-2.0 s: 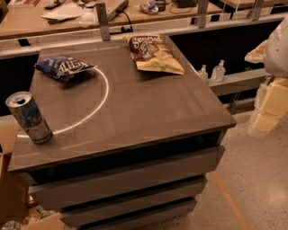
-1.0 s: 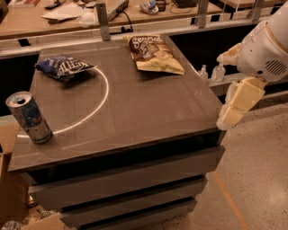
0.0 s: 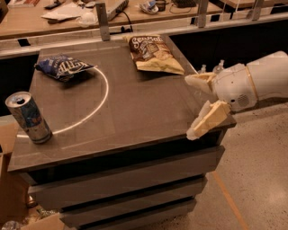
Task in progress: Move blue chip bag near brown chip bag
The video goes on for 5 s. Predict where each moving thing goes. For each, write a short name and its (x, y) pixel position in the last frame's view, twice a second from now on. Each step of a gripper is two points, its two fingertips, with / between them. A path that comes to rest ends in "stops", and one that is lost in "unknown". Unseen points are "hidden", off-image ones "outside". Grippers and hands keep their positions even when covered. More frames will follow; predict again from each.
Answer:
robot gripper: (190, 137)/(186, 79) (187, 134)/(184, 76) (181, 135)/(181, 78) (160, 134)/(169, 81) (142, 128)/(159, 79) (127, 117)/(151, 72) (112, 107)/(143, 67) (102, 102)/(134, 62) (92, 96)/(125, 58) (85, 95)/(121, 59) (68, 94)/(109, 60)

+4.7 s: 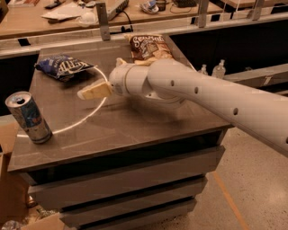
blue chip bag: (64, 68) (64, 68) (62, 67) (58, 66) (55, 65) (56, 62) (58, 62) (62, 63) (74, 62) (97, 63) (110, 65)
robot gripper: (80, 95)/(118, 59) (61, 94)/(105, 60) (55, 90)/(93, 61) (53, 84)/(82, 63) (52, 79)/(71, 64) (57, 73)/(63, 68) (59, 72)/(63, 69) (64, 72)/(68, 68) (75, 71)/(78, 68) (92, 73)/(97, 70) (104, 75)/(108, 72)

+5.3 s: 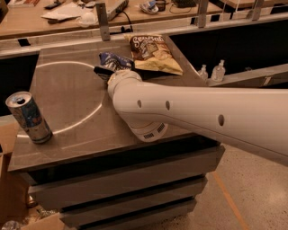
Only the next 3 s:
robot gripper: (109, 77)/(114, 73) (110, 76)/(115, 73) (110, 76)/(115, 73) (99, 85)/(128, 64) (90, 97)/(137, 64) (86, 109)/(142, 69) (88, 122)/(145, 78)

